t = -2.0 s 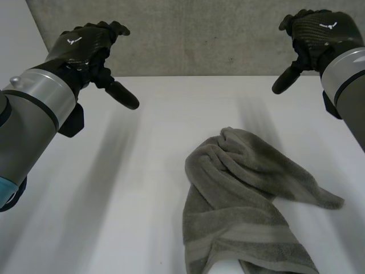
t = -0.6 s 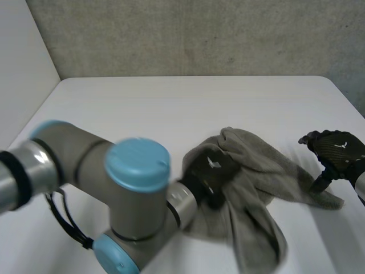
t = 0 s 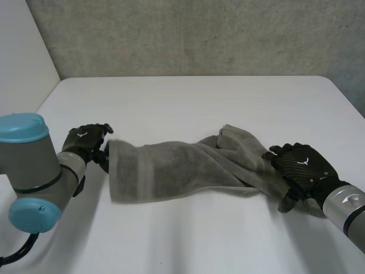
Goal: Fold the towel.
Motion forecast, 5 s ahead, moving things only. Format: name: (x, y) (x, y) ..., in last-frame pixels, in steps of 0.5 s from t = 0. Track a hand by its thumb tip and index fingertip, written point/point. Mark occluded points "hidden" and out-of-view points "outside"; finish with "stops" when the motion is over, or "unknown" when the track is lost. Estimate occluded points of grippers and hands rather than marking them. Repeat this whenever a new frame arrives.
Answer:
gray towel: (210, 169) (205, 170) (203, 174) (205, 171) (208, 168) (210, 166) (211, 166) (212, 165) (216, 165) (218, 166) (213, 169)
left robot hand: (109, 170)/(111, 131) (120, 171)/(123, 129) (131, 222)/(151, 158) (134, 215)/(152, 161) (138, 208)/(153, 164) (138, 199)/(151, 162) (136, 189)/(147, 157) (132, 180)/(142, 153) (124, 175)/(134, 148) (120, 168)/(129, 143) (120, 164)/(127, 140)
right robot hand: (282, 210)/(263, 156) (279, 207)/(261, 152) (278, 210)/(261, 155) (278, 211)/(260, 156) (278, 212)/(260, 158) (278, 213)/(259, 159) (278, 213)/(259, 159) (278, 214)/(259, 160) (279, 199)/(269, 175) (275, 203)/(263, 168) (265, 187)/(253, 170)

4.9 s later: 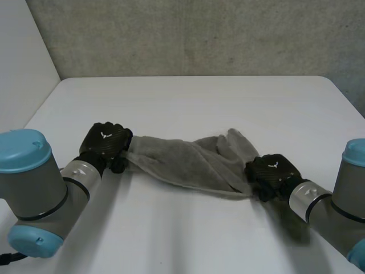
gray towel: (217, 170) (196, 165) (196, 171) (190, 174) (188, 177) (186, 166) (173, 132) (170, 122) (173, 127) stops
left robot hand: (121, 169)/(129, 143) (114, 144)/(119, 128) (115, 145)/(117, 133) (116, 135)/(120, 122) (123, 135)/(125, 123) (125, 138)/(123, 127) (115, 123)/(111, 112) (103, 117)/(99, 106) (90, 117)/(86, 107) (89, 115)/(85, 105) (91, 113)/(86, 104)
right robot hand: (262, 197)/(249, 179) (278, 146)/(266, 134) (260, 173)/(242, 138) (244, 184)/(228, 153) (242, 174)/(227, 155) (238, 156)/(221, 140) (220, 132)/(204, 115) (223, 139)/(211, 119) (242, 168)/(233, 140) (240, 164)/(234, 142) (243, 150)/(237, 135)

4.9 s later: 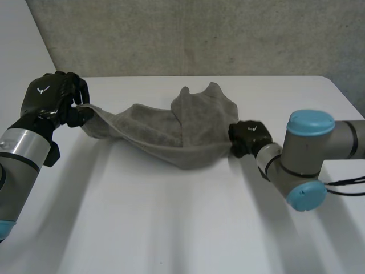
gray towel: (172, 127) (180, 127) (185, 91) (185, 110) (188, 123) (188, 126) (188, 126) (188, 127) (189, 128) stops
left robot hand: (91, 113)/(86, 103) (92, 115)/(87, 107) (107, 59)/(102, 49) (87, 95)/(82, 87) (81, 116)/(75, 109) (79, 118)/(73, 111) (80, 122)/(74, 115) (80, 123)/(75, 116) (82, 124)/(77, 118) (84, 126)/(79, 119) (84, 127)/(79, 120)
right robot hand: (235, 154)/(232, 140) (275, 134)/(261, 114) (270, 40)/(259, 24) (256, 117)/(235, 103) (255, 159)/(240, 136) (286, 164)/(278, 139) (286, 174)/(277, 148) (284, 172)/(273, 145) (278, 163)/(269, 137) (277, 165)/(268, 142) (282, 149)/(275, 134)

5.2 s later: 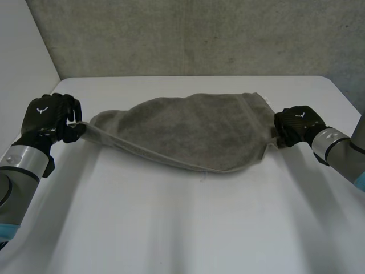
left robot hand: (84, 128)/(79, 120) (85, 130)/(80, 123) (85, 130)/(80, 123) (85, 130)/(80, 123) (87, 131)/(82, 124) (87, 131)/(82, 124) (87, 124)/(81, 117) (86, 116)/(81, 109) (87, 111)/(82, 104) (89, 115)/(83, 108) (96, 139)/(97, 123)
right robot hand: (283, 143)/(278, 130) (274, 163)/(266, 147) (290, 170)/(280, 144) (289, 168)/(280, 142) (288, 159)/(280, 134) (288, 156)/(280, 142) (281, 159)/(273, 141) (274, 162)/(266, 141) (266, 165)/(258, 141) (246, 167)/(237, 144) (230, 163)/(222, 146)

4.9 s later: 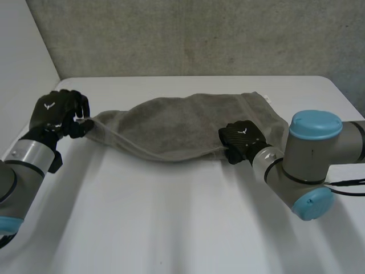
gray towel: (191, 128) (181, 142) (181, 143) (183, 142) (184, 141) (186, 141) (188, 140) (191, 139) (194, 142) (197, 145) (196, 143)
left robot hand: (92, 123)/(87, 116) (115, 201)/(136, 150) (171, 195)/(179, 144) (151, 187)/(158, 150) (131, 179)/(137, 155) (120, 171)/(124, 154) (114, 162)/(115, 149) (109, 154)/(106, 144) (109, 143)/(105, 133) (110, 132)/(107, 120) (112, 122)/(111, 109)
right robot hand: (231, 160)/(224, 143) (225, 171)/(217, 156) (228, 163)/(218, 148) (231, 167)/(222, 152) (234, 172)/(226, 157) (243, 171)/(236, 155) (256, 167)/(249, 150) (269, 163)/(263, 145) (268, 153)/(260, 139) (263, 141)/(253, 132) (255, 126)/(244, 118)

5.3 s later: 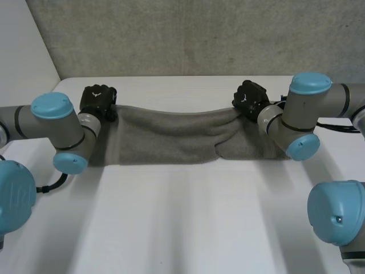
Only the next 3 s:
gray towel: (191, 138) (192, 139) (192, 139) (192, 139) (198, 142) (203, 144) (208, 147)
left robot hand: (115, 117)/(114, 103) (117, 119)/(115, 99) (111, 100)/(104, 53) (97, 157)/(98, 116) (99, 154)/(100, 112) (101, 151)/(101, 108) (102, 148)/(102, 104)
right robot hand: (246, 115)/(235, 105) (245, 113)/(234, 99) (264, 80)/(257, 34) (289, 164)/(276, 130) (251, 153)/(239, 126) (214, 143)/(202, 122) (184, 135)/(173, 119)

